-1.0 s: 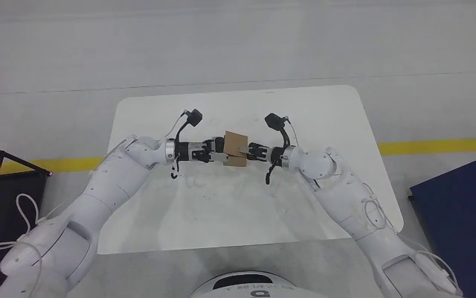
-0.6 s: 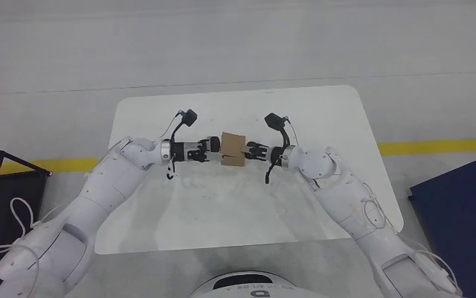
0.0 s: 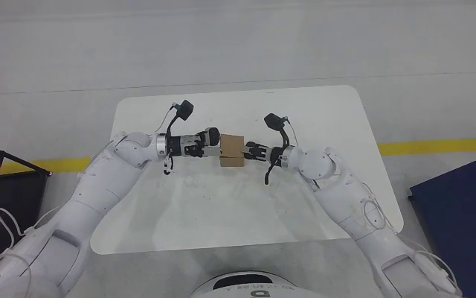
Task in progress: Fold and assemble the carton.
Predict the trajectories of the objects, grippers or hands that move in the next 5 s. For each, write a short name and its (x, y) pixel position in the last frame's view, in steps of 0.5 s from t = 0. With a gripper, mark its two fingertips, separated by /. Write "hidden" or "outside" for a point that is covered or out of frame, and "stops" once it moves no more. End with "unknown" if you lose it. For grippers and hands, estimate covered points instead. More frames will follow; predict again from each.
brown cardboard carton: (232, 151) (233, 151) (234, 151) (234, 151) (234, 151) (234, 149) (236, 145) (236, 143) (240, 144) (245, 146) (247, 145)
robot's left gripper: (219, 134)/(221, 153) (227, 138)/(231, 154) (231, 138)/(236, 153) (211, 122)/(215, 138) (200, 130)/(205, 145) (219, 116)/(229, 132) (232, 123)/(241, 133) (220, 121)/(229, 129) (231, 127)/(244, 137) (238, 138)/(247, 146) (231, 136)/(239, 146)
robot's right gripper: (241, 149)/(244, 149) (242, 148)/(245, 149) (242, 147)/(246, 148) (254, 139)/(254, 139) (235, 156)/(235, 156) (234, 165)/(235, 165) (241, 153)/(242, 153) (246, 149)/(246, 149) (249, 149)/(249, 149) (255, 143)/(255, 143) (265, 135)/(265, 135)

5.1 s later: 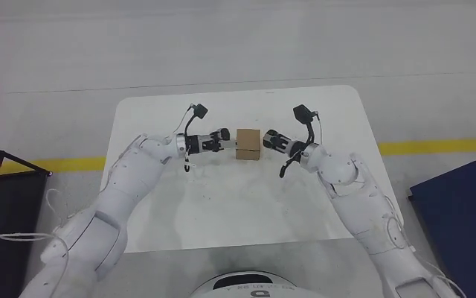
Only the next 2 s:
robot's left gripper: (229, 135)/(236, 144) (213, 126)/(218, 138) stops
robot's right gripper: (263, 135)/(263, 135) (250, 141)/(250, 142) (249, 139)/(249, 140) (269, 136)/(269, 136) (256, 143)/(257, 143)

